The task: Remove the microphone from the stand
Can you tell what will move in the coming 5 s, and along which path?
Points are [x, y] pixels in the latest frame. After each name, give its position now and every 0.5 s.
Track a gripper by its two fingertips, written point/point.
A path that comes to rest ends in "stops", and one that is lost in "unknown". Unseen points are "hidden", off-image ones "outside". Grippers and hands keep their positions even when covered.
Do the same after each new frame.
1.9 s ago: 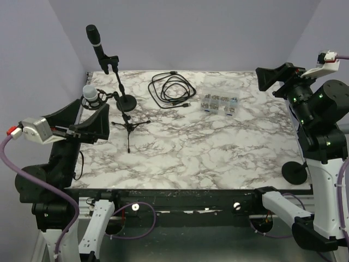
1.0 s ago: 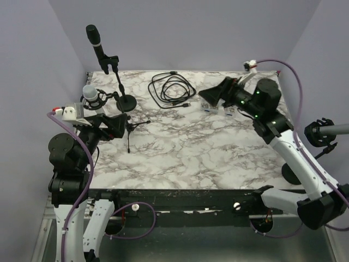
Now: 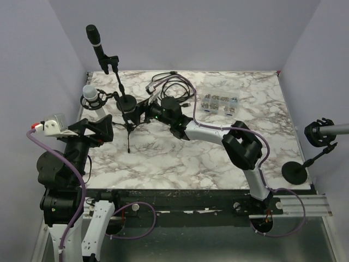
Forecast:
white microphone: [95, 102] [95, 102] [96, 101] [98, 102] [108, 114] [110, 117] [112, 119] [109, 112] [94, 98] [69, 103] [114, 86]
black tripod stand with shock mount: [117, 116] [117, 116] [117, 116] [119, 118] [127, 126] [129, 128] stops
robot's left gripper: [87, 117]/[110, 113] [84, 118]/[108, 114] [80, 116]/[105, 112] [83, 113]/[107, 109] [92, 111]/[115, 106] [102, 103]/[123, 101] [101, 108]/[117, 106] [99, 98]/[112, 97] [74, 78]/[91, 76] [45, 96]/[58, 92] [94, 72]/[106, 72]
robot's right gripper: [125, 115]/[136, 105] [116, 113]/[124, 105] [115, 114]/[119, 110] [120, 115]/[121, 114] [132, 124]/[133, 122] [134, 126]/[135, 124] [134, 126]/[135, 124] [134, 126]/[135, 125] [133, 126]/[134, 124] [132, 132]/[137, 125] [140, 122]/[151, 109]

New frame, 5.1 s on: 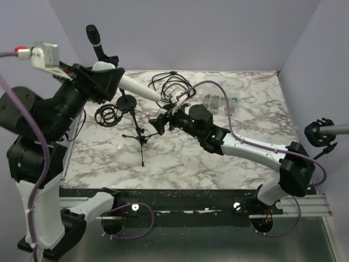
white microphone: [125, 82] [169, 105] [191, 135] [195, 156] [194, 160] [194, 160] [196, 161] stops
robot's left gripper: [110, 65]/[122, 66] [166, 84]/[176, 87] [190, 124]/[199, 125] [195, 140]/[204, 140] [195, 144]/[203, 143] [191, 144]/[202, 143] [190, 142]/[204, 142] [192, 118]/[210, 120] [148, 99]/[169, 108] [110, 115]/[134, 124] [110, 121]/[133, 131]
robot's right gripper: [149, 120]/[163, 107] [194, 129]/[213, 124] [215, 125]/[236, 129] [226, 129]/[247, 133] [221, 131]/[241, 132] [223, 131]/[243, 133] [222, 132]/[242, 133] [213, 134]/[233, 134] [181, 136]/[199, 132] [149, 129]/[157, 128] [143, 128]/[146, 131]

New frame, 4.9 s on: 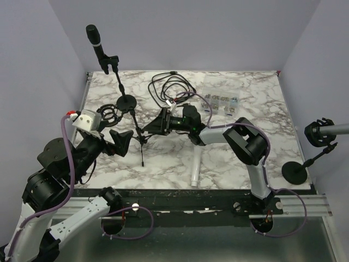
black tripod stand with shock mount: [129, 129] [129, 129] [129, 129] [127, 128] [123, 125] [124, 121] stops
robot's left gripper: [109, 121]/[133, 130] [109, 121]/[133, 131] [110, 120]/[133, 130] [107, 121]/[131, 130] [102, 122]/[126, 130] [100, 122]/[124, 130] [98, 123]/[123, 130] [98, 123]/[122, 130] [99, 123]/[123, 130] [99, 123]/[124, 130] [102, 124]/[126, 131]
robot's right gripper: [144, 129]/[148, 132] [141, 130]/[143, 133] [140, 132]/[141, 133] [139, 132]/[139, 132] [137, 129]/[138, 128] [137, 128]/[139, 126] [137, 128]/[138, 126] [136, 134]/[145, 121] [132, 136]/[148, 124] [137, 125]/[145, 129] [136, 128]/[139, 133]

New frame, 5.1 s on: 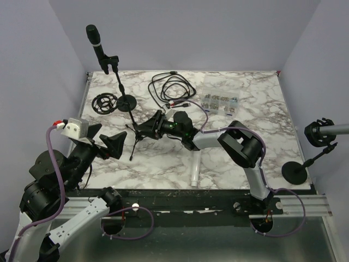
black tripod stand with shock mount: [124, 121] [124, 121] [125, 121] [125, 120] [128, 126] [130, 129] [130, 129] [130, 129] [124, 130] [106, 135] [104, 136]
robot's left gripper: [102, 124]/[126, 131] [102, 124]/[126, 132] [102, 124]/[126, 132] [102, 124]/[126, 132] [107, 124]/[130, 131] [118, 121]/[141, 124] [148, 118]/[166, 119] [162, 122]/[177, 120] [145, 134]/[159, 128] [125, 139]/[138, 130] [134, 122]/[148, 115]
robot's right gripper: [137, 128]/[140, 133] [137, 126]/[138, 129] [137, 126]/[139, 126] [136, 127]/[139, 125] [135, 128]/[144, 123] [145, 130]/[158, 123] [177, 137]/[191, 131] [193, 139]/[207, 134] [194, 142]/[208, 136] stops

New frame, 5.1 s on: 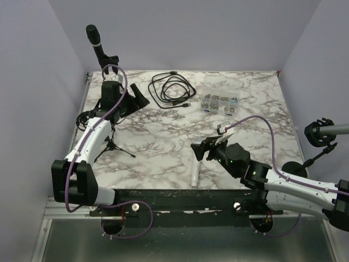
black microphone: [98, 47] [98, 47] [98, 47] [98, 47] [98, 51] [107, 64] [114, 79] [118, 91] [124, 98] stops
black round-base stand with clip: [121, 86] [121, 86] [121, 86] [121, 86] [121, 87] [126, 92] [133, 99] [141, 108] [148, 120] stops
robot's left gripper: [134, 108]/[148, 101] [99, 61]/[119, 55] [80, 42]/[103, 38] [85, 33]/[107, 32] [91, 35]/[102, 34] [101, 51]/[112, 51] [112, 76]/[122, 74] [114, 87]/[123, 84] [118, 92]/[128, 90] stops
robot's right gripper: [192, 143]/[206, 137] [192, 143]/[206, 137] [192, 143]/[206, 137] [192, 143]/[207, 137] [190, 142]/[205, 136] [186, 141]/[200, 135] [171, 140]/[184, 133] [155, 131]/[169, 122] [146, 121]/[158, 107] [145, 116]/[153, 105] [144, 109]/[149, 102]

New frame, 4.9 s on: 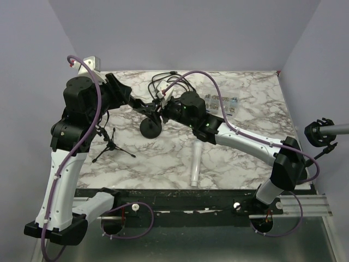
black microphone: [125, 97] [112, 93] [97, 89] [86, 89] [84, 92] [86, 92] [101, 98] [131, 108] [164, 123] [181, 144] [183, 151]
black round-base stand with clip: [149, 120] [147, 118] [145, 117] [143, 116] [143, 114] [143, 119] stops
robot's left gripper: [120, 90]/[130, 88] [116, 87]/[127, 85] [85, 77]/[98, 74] [77, 83]/[90, 80] [76, 86]/[89, 83] [77, 87]/[90, 84] [90, 91]/[103, 89] [126, 99]/[136, 101] [166, 114]/[172, 115] [183, 132]/[186, 133] [184, 136]/[187, 138]
robot's right gripper: [144, 113]/[151, 102] [143, 107]/[146, 102] [140, 107]/[144, 100] [133, 103]/[138, 96] [132, 100]/[137, 94] [136, 111]/[140, 105] [139, 129]/[150, 115] [148, 132]/[160, 118] [174, 155]/[186, 144] [180, 154]/[188, 146] [181, 153]/[183, 150]

